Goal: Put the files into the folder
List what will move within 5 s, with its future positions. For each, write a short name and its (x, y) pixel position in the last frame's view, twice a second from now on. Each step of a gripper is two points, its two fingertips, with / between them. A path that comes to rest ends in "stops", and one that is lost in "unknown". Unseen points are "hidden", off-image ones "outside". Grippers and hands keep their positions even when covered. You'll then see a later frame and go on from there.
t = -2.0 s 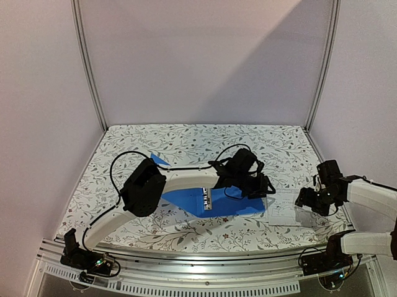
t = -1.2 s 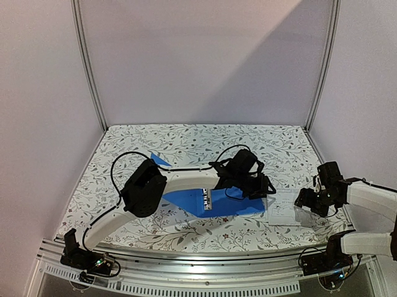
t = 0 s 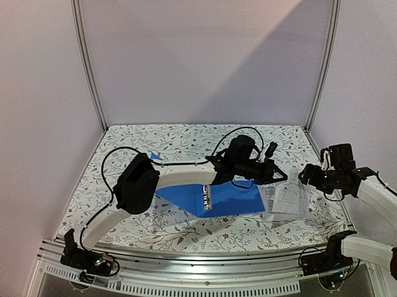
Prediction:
white sheet with handwritten sketch: (290, 192) (268, 168) (247, 165) (245, 161) (245, 159) (244, 163) (244, 183) (241, 205) (236, 205) (234, 201) (233, 198)
robot's left gripper: (286, 178)/(286, 178) (261, 152)/(261, 152) (239, 152)/(239, 152) (238, 146)/(238, 146) (235, 145)/(235, 145) (225, 145)/(228, 144) (190, 133)/(199, 133) (182, 151)/(191, 151) stops
robot's right gripper: (299, 175)/(316, 183) (286, 159)/(298, 164) (266, 165)/(270, 165) (261, 167)/(266, 167) (262, 166)/(262, 166) (262, 165)/(262, 165) (258, 186)/(258, 186) (257, 204)/(257, 204) (252, 204)/(252, 205) (248, 197)/(248, 197) (246, 196)/(247, 196)

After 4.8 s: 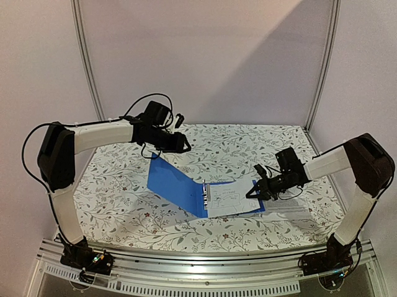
robot's left gripper: (181, 149)/(190, 149) (182, 149)/(191, 149) (182, 149)/(191, 149) (182, 149)/(191, 149) (182, 149)/(191, 149) (182, 149)/(191, 149) (182, 149)/(191, 149) (181, 149)/(191, 149) (220, 147)/(233, 152) (253, 180)/(265, 185) (256, 192)/(267, 195)
robot's right gripper: (247, 196)/(247, 196) (247, 196)/(247, 196) (246, 195)/(247, 195) (246, 195)/(247, 195) (245, 194)/(248, 196) (244, 191)/(255, 195) (244, 194)/(256, 197) (254, 188)/(267, 191) (290, 189)/(306, 195) (295, 189)/(311, 195) (290, 186)/(304, 192)

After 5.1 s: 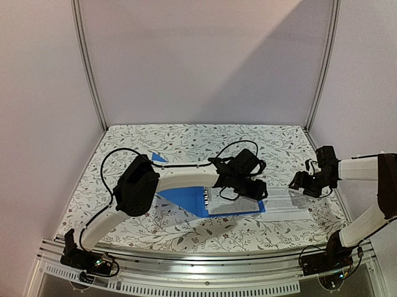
white sheet with printed text: (284, 203) (281, 204) (281, 205) (280, 207) (279, 208) (276, 209) stops
robot's right gripper: (290, 186)/(303, 192) (289, 185)/(301, 191) (288, 186)/(299, 193) (289, 190)/(300, 196) (288, 192)/(298, 199) (288, 195)/(299, 201) (285, 197)/(296, 202) stops

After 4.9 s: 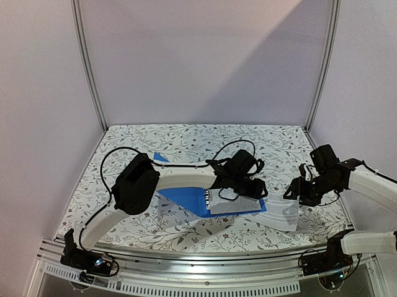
white sheet with printed text: (274, 209) (272, 210) (272, 209) (273, 206) (277, 188) (273, 159) (245, 172) (239, 185) (235, 194) stops
robot's left gripper: (256, 192)/(266, 194) (256, 192)/(266, 194) (256, 192)/(266, 194) (256, 192)/(265, 194) (253, 182)/(264, 185) (220, 126)/(234, 129) (168, 114)/(183, 117) stops
robot's right gripper: (284, 196)/(296, 202) (281, 199)/(293, 204) (282, 202)/(288, 204) (287, 199)/(287, 199) (293, 167)/(293, 167) (277, 141)/(278, 141) (252, 160)/(252, 160) (251, 186)/(252, 186) (247, 182)/(248, 182) (245, 180)/(246, 180) (242, 183)/(242, 183)

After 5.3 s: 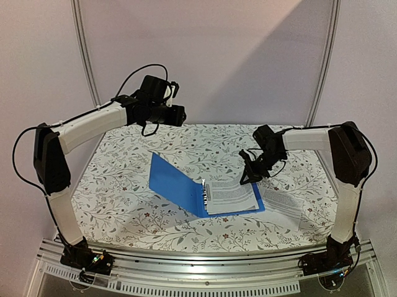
robot's left gripper: (171, 116)/(185, 117) (171, 117)/(186, 119) (171, 117)/(186, 119) (172, 118)/(186, 120) (172, 118)/(186, 120) (172, 119)/(186, 121) (173, 120)/(187, 121) (231, 136)/(245, 143) (246, 178)/(257, 187) (247, 190)/(257, 198) (246, 195)/(255, 202)
robot's right gripper: (241, 184)/(241, 184) (243, 183)/(243, 183) (243, 183)/(243, 183) (244, 186)/(244, 186) (242, 185)/(243, 186) (239, 185)/(246, 185) (249, 183)/(266, 181) (289, 191)/(309, 195) (293, 200)/(310, 208) (287, 194)/(301, 202) (285, 194)/(297, 202)

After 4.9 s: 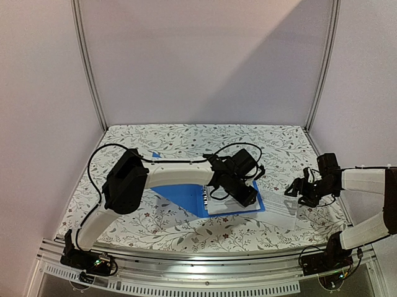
white sheet with printed text: (274, 208) (266, 209) (264, 209) (266, 206) (273, 185) (263, 165) (243, 165) (237, 181) (234, 192) (234, 191) (236, 194)
robot's left gripper: (246, 195)/(255, 202) (246, 197)/(254, 203) (245, 197)/(253, 204) (245, 197)/(253, 203) (243, 188)/(259, 202) (202, 114)/(226, 125) (153, 110)/(177, 115) stops
robot's right gripper: (285, 193)/(298, 201) (283, 195)/(291, 202) (281, 197)/(287, 203) (280, 202)/(284, 206) (293, 173)/(293, 173) (282, 140)/(282, 140) (251, 150)/(251, 150) (251, 181)/(252, 181) (250, 177)/(251, 178) (247, 179)/(248, 179) (250, 184)/(250, 184)

